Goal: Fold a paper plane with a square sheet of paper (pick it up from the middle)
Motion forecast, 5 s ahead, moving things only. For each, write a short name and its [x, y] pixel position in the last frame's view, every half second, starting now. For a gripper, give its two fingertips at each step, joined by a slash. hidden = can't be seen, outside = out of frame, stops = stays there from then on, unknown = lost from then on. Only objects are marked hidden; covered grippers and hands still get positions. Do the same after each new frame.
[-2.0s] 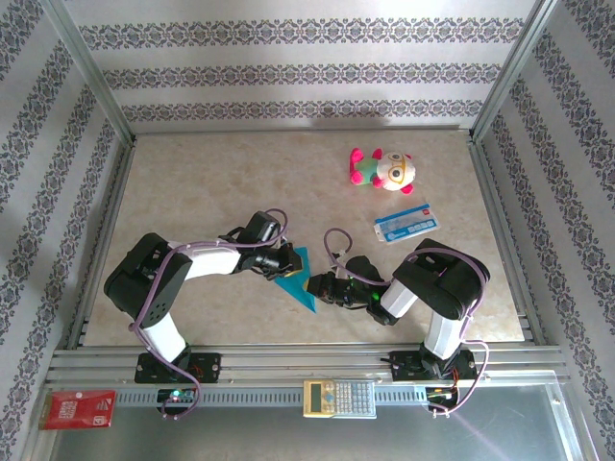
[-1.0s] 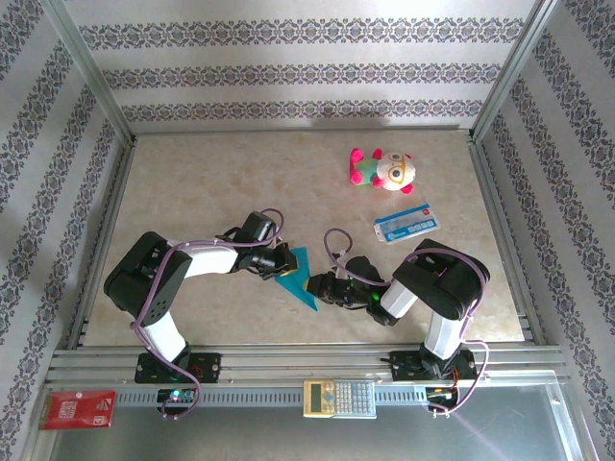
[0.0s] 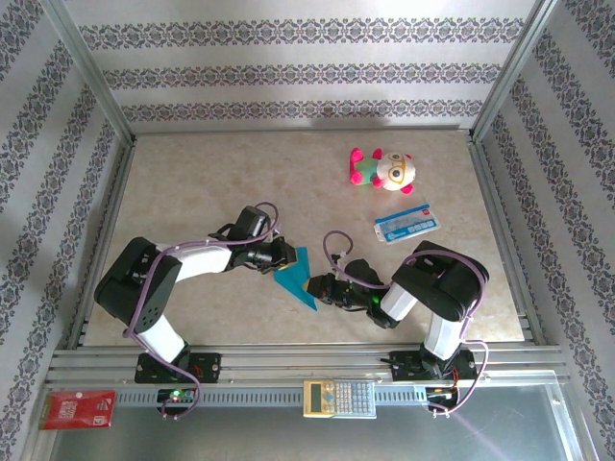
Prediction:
robot's left gripper: [295, 262]/[297, 261] [288, 266]/[291, 265] [288, 272]/[292, 270] [292, 266]/[296, 264] [296, 265]/[300, 263] [280, 251]/[283, 249] [289, 265]/[289, 264] [289, 268]/[289, 268] [289, 268]/[290, 268] [288, 267]/[290, 266] [303, 262]/[304, 261]
robot's right gripper: [305, 287]/[305, 287] [307, 286]/[307, 286] [307, 285]/[307, 285] [307, 284]/[307, 284] [307, 284]/[307, 284] [309, 284]/[309, 284] [313, 282]/[313, 282] stops

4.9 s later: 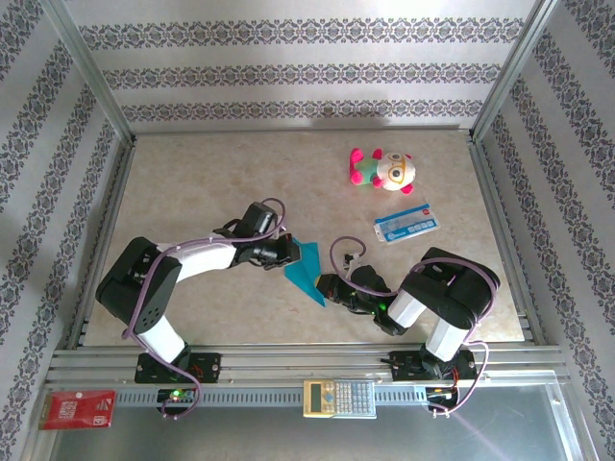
robot's left gripper: [300, 258]/[300, 258] [308, 266]/[308, 266] [310, 263]/[311, 263] [309, 264]/[310, 264] [309, 266]/[311, 265] [302, 257]/[305, 256] [294, 259]/[295, 259] [291, 264]/[291, 264] [289, 264]/[290, 264] [296, 259]/[297, 258] [302, 263]/[303, 263]

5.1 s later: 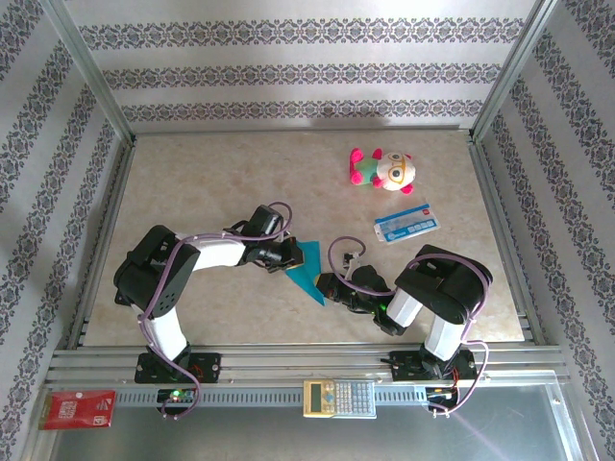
robot's left gripper: [303, 263]/[303, 263] [306, 261]/[307, 260] [308, 261]/[310, 260] [308, 262]/[308, 262] [308, 262]/[308, 262] [307, 262]/[309, 261] [307, 262]/[309, 261] [307, 262]/[310, 261] [307, 262]/[310, 261] [307, 261]/[311, 259] [311, 262]/[316, 260]
robot's right gripper: [316, 280]/[316, 280] [316, 279]/[316, 280] [315, 279]/[315, 279] [315, 279]/[317, 280] [328, 277]/[331, 278] [313, 272]/[316, 272] [313, 280]/[315, 281] [314, 278]/[317, 279] [305, 282]/[308, 282] [310, 286]/[311, 286] [314, 289]/[315, 289]

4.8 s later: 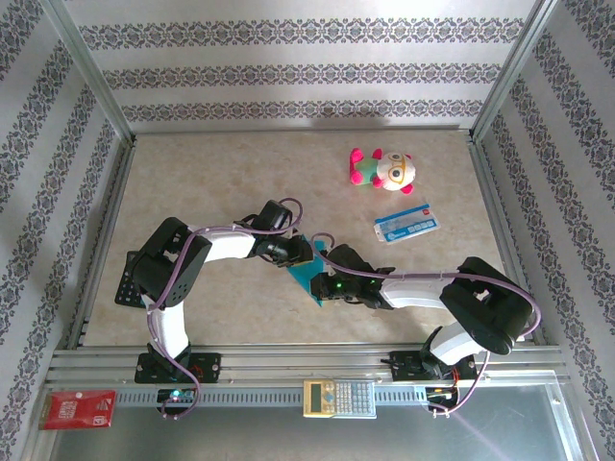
blue folded paper: [308, 268] [310, 267] [312, 266] [315, 266] [316, 266] [316, 266] [316, 266] [318, 265] [321, 264] [324, 262] [325, 259]
robot's right gripper: [312, 287]/[313, 287] [316, 288]/[317, 288] [316, 285]/[317, 285] [322, 285]/[323, 285] [327, 275]/[330, 276] [325, 277]/[332, 277] [326, 283]/[337, 281] [323, 282]/[330, 280] [325, 279]/[330, 278] [328, 278]/[334, 276] [332, 277]/[332, 277]

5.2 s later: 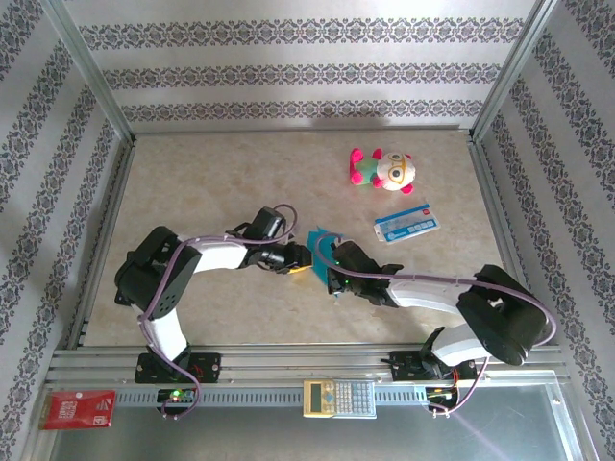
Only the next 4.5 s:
blue folded paper: [326, 258] [300, 264] [296, 268] [298, 266] stops
robot's left gripper: [305, 266]/[313, 264] [289, 263]/[293, 261] [287, 268]/[288, 268] [285, 274]/[285, 274] [295, 261]/[296, 261] [307, 259]/[308, 259] stops
robot's right gripper: [331, 274]/[332, 274] [307, 276]/[307, 276] [305, 282]/[305, 282] [308, 283]/[308, 283] [308, 283]/[309, 283] [308, 283]/[308, 283] [308, 282]/[308, 282] [307, 282]/[309, 283] [315, 279]/[319, 279] [302, 280]/[305, 280]

